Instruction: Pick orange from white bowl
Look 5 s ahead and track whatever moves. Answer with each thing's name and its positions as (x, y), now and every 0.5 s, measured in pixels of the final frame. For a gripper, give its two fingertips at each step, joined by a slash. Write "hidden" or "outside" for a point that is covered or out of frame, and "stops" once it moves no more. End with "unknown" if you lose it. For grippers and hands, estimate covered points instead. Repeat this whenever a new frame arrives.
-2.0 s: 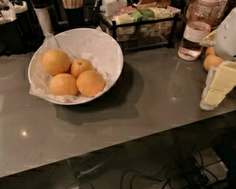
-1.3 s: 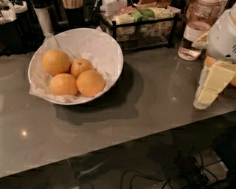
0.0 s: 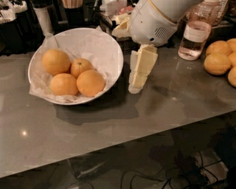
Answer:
darker orange: (235, 77) (235, 77) hidden hidden (219, 84) (212, 82) hidden (213, 82) (218, 84) hidden hidden
robot gripper: (134, 91)/(112, 34) (99, 97)/(76, 42) (82, 99)/(59, 45) (75, 97)/(52, 43) (60, 91)/(41, 41) (57, 81)/(48, 36) (56, 76)/(56, 36) (55, 76)/(56, 37) (51, 78)/(56, 40) (45, 76)/(58, 42) (39, 75)/(60, 44)

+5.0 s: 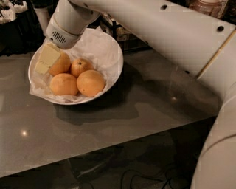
robot gripper: (39, 75)/(60, 44) (42, 72)/(59, 46) (46, 68)/(57, 49) (41, 73)/(59, 45) (38, 75)/(60, 44) (36, 77)/(60, 46) (37, 81)/(62, 48) (41, 82)/(62, 50) (45, 80)/(62, 50) (48, 78)/(60, 51) (49, 73)/(59, 48)

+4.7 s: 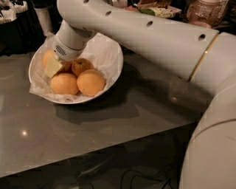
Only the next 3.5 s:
large orange: (57, 61) (59, 57) (64, 49) (71, 39) (76, 36) (82, 38) (88, 48) (94, 52)
robot gripper: (49, 77)/(59, 51) (50, 72)/(59, 47) (55, 62)/(63, 39) (62, 52)/(69, 29) (69, 54)/(75, 25) (76, 63)/(80, 25) (82, 75)/(84, 30) (87, 79)/(90, 32)

